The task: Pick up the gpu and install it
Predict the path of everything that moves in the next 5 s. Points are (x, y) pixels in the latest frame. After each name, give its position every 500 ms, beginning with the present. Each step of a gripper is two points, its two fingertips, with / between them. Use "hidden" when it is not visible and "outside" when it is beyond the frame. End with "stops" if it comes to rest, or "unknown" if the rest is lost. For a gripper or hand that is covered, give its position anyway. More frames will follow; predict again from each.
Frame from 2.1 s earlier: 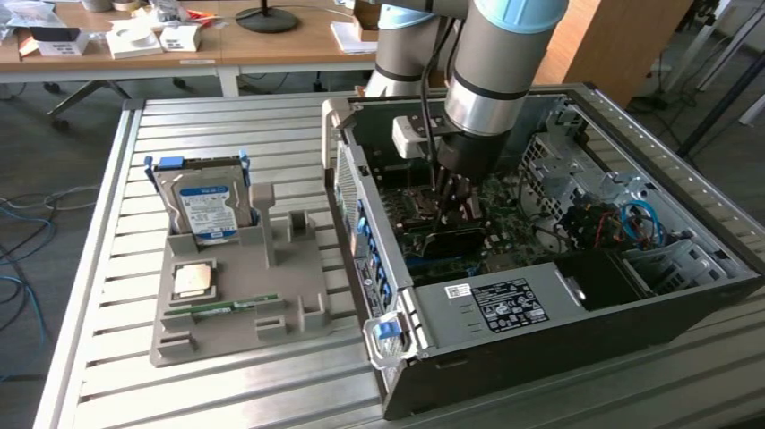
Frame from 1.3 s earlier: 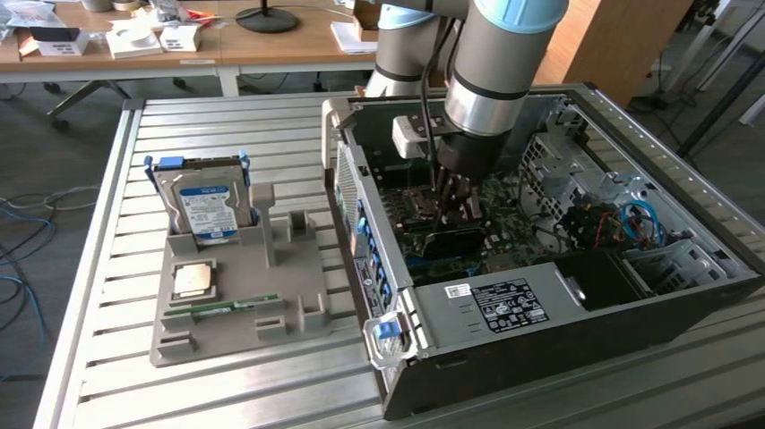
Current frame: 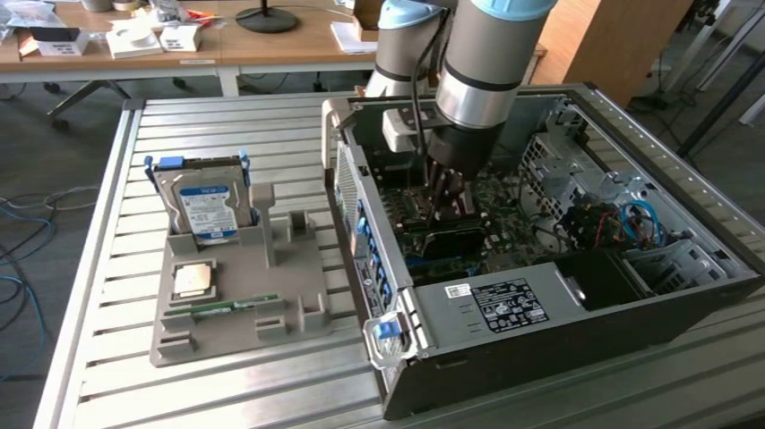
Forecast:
gripper: (435, 222)/(435, 222) (428, 223)/(428, 224) (421, 224)/(421, 225) (419, 224)/(419, 225) (415, 225)/(416, 225) (411, 224)/(411, 225) (407, 225)/(407, 225) (407, 222)/(407, 222) (407, 221)/(407, 221) (402, 221)/(402, 222) (398, 221)/(398, 222)

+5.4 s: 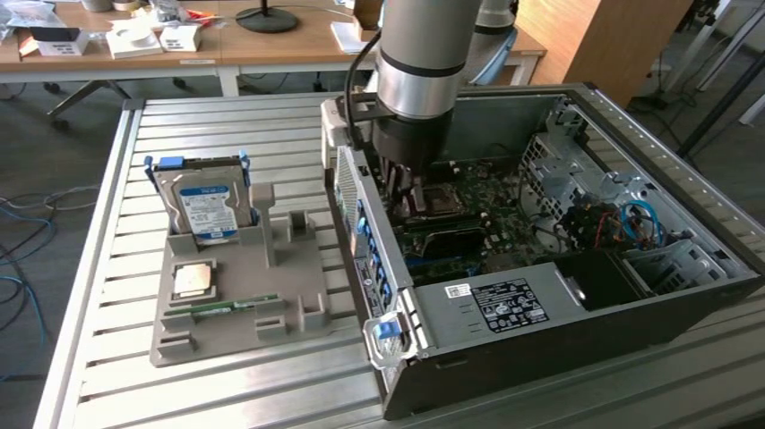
gripper: (396, 221)/(396, 221) (394, 221)/(394, 221) (392, 221)/(393, 221) (392, 221)/(392, 221) (391, 221)/(391, 221) (390, 221)/(390, 221) (391, 221)/(391, 221) (398, 219)/(398, 220) (409, 217)/(409, 218) (420, 215)/(420, 215) (432, 211)/(432, 212)

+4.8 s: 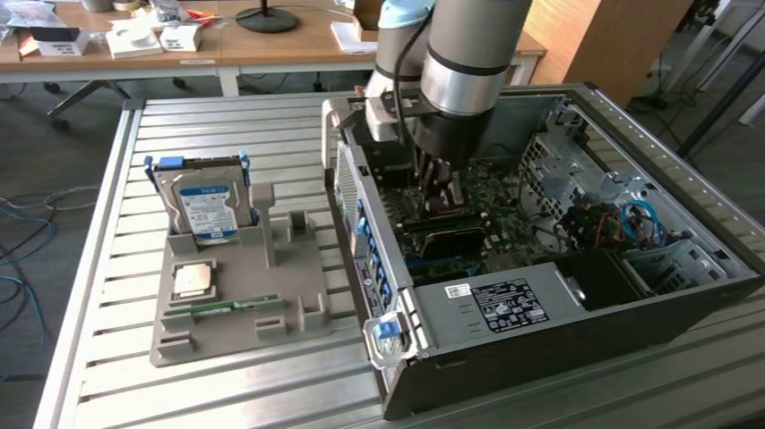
gripper: (428, 213)/(428, 213) (438, 210)/(438, 210) (447, 208)/(447, 208) (451, 207)/(451, 208) (452, 210)/(452, 210) (452, 210)/(452, 211) (454, 211)/(454, 211) (453, 212)/(453, 213) (453, 215)/(453, 216) stops

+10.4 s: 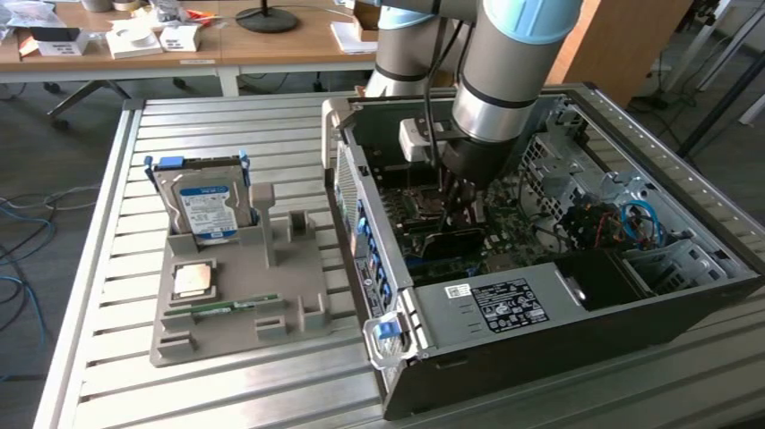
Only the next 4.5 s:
gripper: (447, 227)/(447, 227) (448, 224)/(448, 224) (450, 218)/(450, 219) (452, 212)/(452, 213) (453, 207)/(453, 207) (454, 205)/(454, 205) (455, 202)/(455, 202) (456, 199)/(456, 199) (457, 196)/(457, 196) (458, 192)/(458, 193)

